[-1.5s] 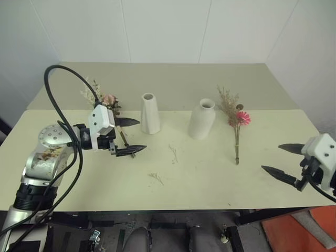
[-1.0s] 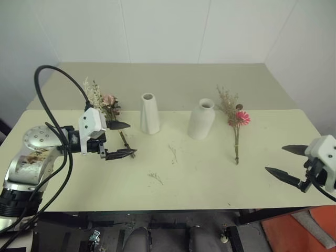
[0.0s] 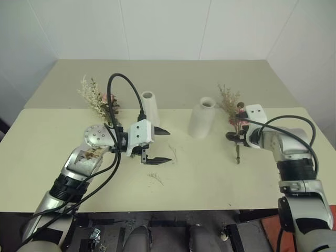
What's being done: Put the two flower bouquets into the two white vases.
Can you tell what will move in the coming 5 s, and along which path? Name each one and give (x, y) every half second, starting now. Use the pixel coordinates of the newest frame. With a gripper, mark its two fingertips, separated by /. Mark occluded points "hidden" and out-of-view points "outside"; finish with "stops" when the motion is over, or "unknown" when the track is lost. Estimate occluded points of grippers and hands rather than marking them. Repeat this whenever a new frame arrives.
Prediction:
dried bouquet with bright pink flower: (235, 114) (260, 63) (286, 12) (252, 13) (236, 21) (225, 33) (213, 57) (211, 67) (211, 71) (217, 71) (219, 70)
pale pink rose bouquet: (104, 108) (102, 109) (99, 110) (98, 110) (99, 110) (98, 110) (99, 110) (99, 110) (102, 111) (106, 110) (106, 109)
left gripper: (171, 134)/(172, 160) (169, 136)/(170, 162) (166, 139)/(167, 165) (156, 137)/(160, 161) (144, 127)/(151, 151) (143, 123)/(151, 148) (138, 120)/(146, 144) (134, 120)/(143, 144) (106, 129)/(123, 139) (102, 127)/(120, 128) (107, 122)/(125, 122)
right gripper: (240, 126)/(226, 135) (257, 81)/(248, 85) (274, 36)/(269, 34) (236, 36)/(232, 34) (222, 49)/(217, 48) (215, 61)/(209, 59) (216, 77)/(196, 76) (214, 98)/(192, 105) (209, 112)/(196, 133) (198, 113)/(188, 138) (199, 118)/(187, 140)

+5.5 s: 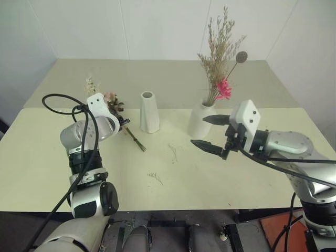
pale pink rose bouquet: (110, 108) (107, 109) (96, 83) (105, 113) (107, 114) (107, 114) (105, 102) (102, 52) (105, 14) (103, 16) (108, 20)
left gripper: (112, 117)/(120, 118) (110, 118)/(117, 119) (89, 91)/(95, 93) (95, 127)/(101, 128) (96, 129)/(107, 130) (94, 131)/(109, 131) (103, 119)/(109, 120) (107, 67)/(112, 66) (116, 30)/(119, 29) (116, 30)/(119, 29) (121, 37)/(124, 36)
right gripper: (202, 119)/(190, 141) (204, 121)/(192, 142) (206, 121)/(194, 142) (206, 127)/(193, 147) (206, 128)/(194, 148) (206, 128)/(193, 148) (208, 129)/(194, 149) (214, 131)/(199, 150) (219, 133)/(203, 151) (222, 134)/(204, 152) (220, 139)/(202, 157)

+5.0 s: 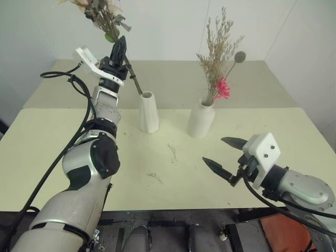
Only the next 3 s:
pale pink rose bouquet: (108, 20) (111, 14) (122, 26) (138, 29) (146, 38) (148, 45) (151, 54)
left gripper: (121, 37)/(124, 36) (123, 28)/(127, 27) (133, 47)/(137, 46) (146, 51)/(150, 51) (152, 61)/(156, 61) (149, 61)/(158, 64) (146, 60)/(162, 65)
right gripper: (220, 139)/(202, 157) (226, 143)/(206, 161) (226, 142)/(206, 160) (229, 143)/(208, 159) (228, 141)/(208, 157) (227, 134)/(205, 149) (227, 132)/(206, 148)

